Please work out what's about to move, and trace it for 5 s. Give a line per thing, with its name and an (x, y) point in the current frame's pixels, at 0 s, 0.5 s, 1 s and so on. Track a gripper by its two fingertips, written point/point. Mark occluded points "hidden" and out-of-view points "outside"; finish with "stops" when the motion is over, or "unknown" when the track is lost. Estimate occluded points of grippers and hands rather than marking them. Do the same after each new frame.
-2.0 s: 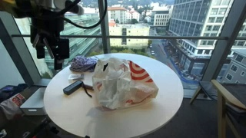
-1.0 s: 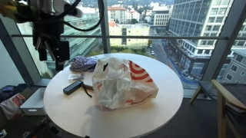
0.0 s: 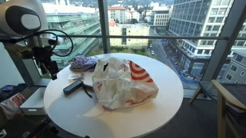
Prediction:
black rectangular box: (73, 87) (73, 87) (73, 87) (73, 87) (74, 86) (74, 86) (75, 85) (85, 79) (96, 70) (99, 67) (105, 72)
white and red plastic bag: (123, 84) (123, 84) (123, 84) (123, 84) (123, 84) (123, 84) (123, 84) (124, 84) (129, 85) (136, 87) (136, 87)
gripper: (55, 79)/(46, 74) (55, 78)/(46, 74) (54, 82)/(44, 78) (67, 86)/(57, 82) (74, 88)/(65, 84) (77, 89)/(68, 86) (75, 87)/(70, 86) (86, 82)/(82, 81) (102, 73)/(99, 71) (97, 69)/(94, 65) (103, 77)/(100, 73)

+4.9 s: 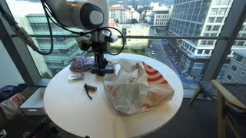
black rectangular box: (103, 70) (110, 77) (113, 81) (114, 86) (116, 90) stops
gripper: (101, 74)/(98, 70) (108, 81)/(106, 77) (115, 85)/(113, 80) (118, 84)/(113, 77) (109, 77)/(104, 70) (86, 80)/(81, 73) (79, 89)/(80, 82) (79, 89)/(82, 82) (85, 89)/(88, 82) (89, 91)/(92, 85) (90, 87)/(91, 85)

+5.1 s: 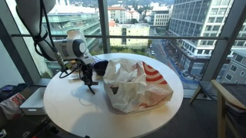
small brown flashlight with strap: (91, 84) (91, 73) (99, 72) (107, 73) (113, 79) (115, 84) (115, 87) stops
gripper: (90, 86)/(91, 84) (90, 75)/(90, 73) (98, 69)/(97, 67) (106, 75)/(105, 73) (115, 80)/(112, 78) (117, 85)/(114, 83) (118, 88)/(112, 85) (122, 80)/(110, 77) (111, 73)/(100, 71) (90, 69)/(80, 66) (75, 69)/(69, 65)

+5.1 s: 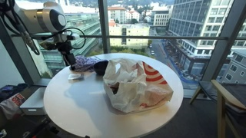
gripper: (74, 70)/(69, 66) (70, 76)/(69, 71) (71, 78)/(71, 72) (71, 78)/(71, 72) (74, 79)/(73, 73) (74, 80)/(73, 74) (74, 80)/(74, 74) (76, 78)/(75, 72) (76, 79)/(76, 73) (75, 78)/(76, 73) (76, 78)/(78, 72)

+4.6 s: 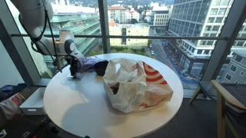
small clear plastic case: (75, 76) (75, 76) (75, 77) (76, 77) (80, 76) (84, 76) (85, 68) (90, 66) (101, 72) (105, 78) (111, 83)
gripper: (76, 78)/(77, 72) (76, 79)/(78, 73) (76, 80)/(79, 75) (76, 80)/(79, 76) (78, 82)/(81, 79) (84, 80)/(87, 76) (84, 70)/(86, 67) (90, 70)/(94, 66) (102, 77)/(106, 72) (104, 84)/(110, 79) (111, 88)/(115, 82)

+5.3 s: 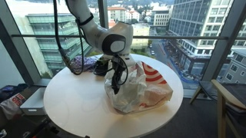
dark blue bowl: (102, 68) (102, 68) (102, 68) (102, 68) (101, 68) (101, 68) (99, 67) (97, 67) (93, 69) (87, 68) (90, 64)
gripper: (115, 89)/(118, 82) (116, 90)/(118, 81) (114, 83)/(114, 75) (106, 70)/(105, 63) (95, 70)/(95, 63) (94, 75)/(96, 68) (98, 78)/(100, 72) (97, 74)/(97, 72) (90, 73)/(90, 73) (85, 71)/(85, 71) (86, 65)/(86, 65)

